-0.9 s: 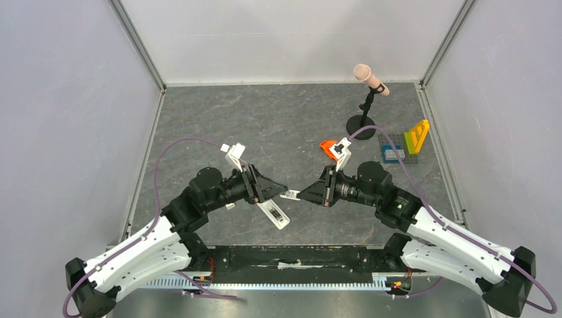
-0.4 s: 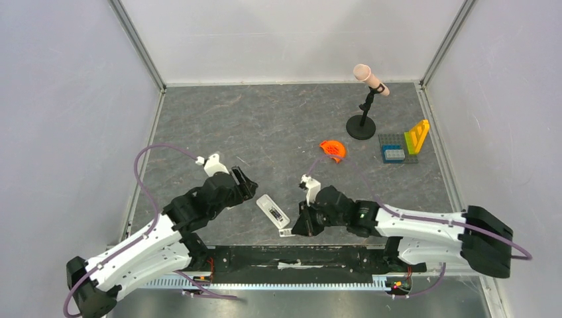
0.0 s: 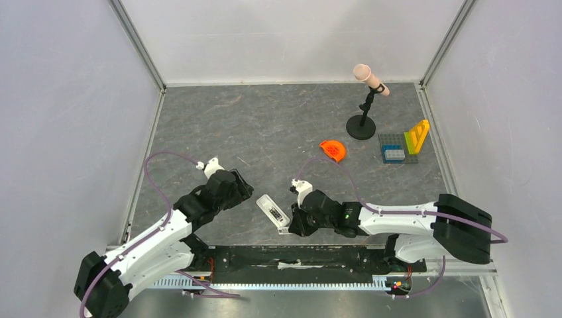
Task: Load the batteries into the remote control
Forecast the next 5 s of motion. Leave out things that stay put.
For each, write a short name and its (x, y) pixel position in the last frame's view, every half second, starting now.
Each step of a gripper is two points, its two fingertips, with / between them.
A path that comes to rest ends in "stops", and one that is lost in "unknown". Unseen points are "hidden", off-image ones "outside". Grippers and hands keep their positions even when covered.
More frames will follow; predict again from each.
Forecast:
small white battery: (287, 230) (283, 226) (280, 221) (278, 214) (278, 210) stops
robot's left gripper: (238, 196)/(251, 188) (245, 197)/(258, 190) (246, 201)/(258, 194) (253, 212)/(264, 205) stops
robot's right gripper: (290, 229)/(291, 229) (292, 221)/(293, 220) (283, 215)/(284, 215) (281, 212)/(283, 212) stops

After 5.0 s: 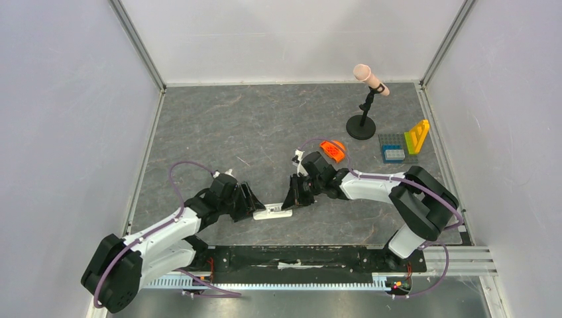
white remote control: (272, 211) (273, 211) (274, 211) (274, 212) (274, 212) (274, 212) (274, 212) (274, 211) (273, 211) (273, 210) (260, 195)
robot's left gripper: (253, 213)/(264, 207) (254, 213)/(263, 208) (254, 212)/(263, 207) (254, 212)/(263, 207) (254, 212)/(263, 207) (254, 212)/(263, 207) (254, 212)/(263, 207) (249, 210)/(260, 204) (228, 187)/(242, 180) (211, 187)/(227, 179) (209, 191)/(225, 183)
robot's right gripper: (284, 208)/(285, 208) (284, 209)/(285, 209) (283, 207)/(288, 208) (285, 207)/(292, 208) (286, 205)/(289, 205) (285, 207)/(287, 207) (285, 209)/(286, 209) (281, 201)/(286, 200) (277, 213)/(289, 196) (282, 217)/(286, 201) (271, 203)/(278, 193)

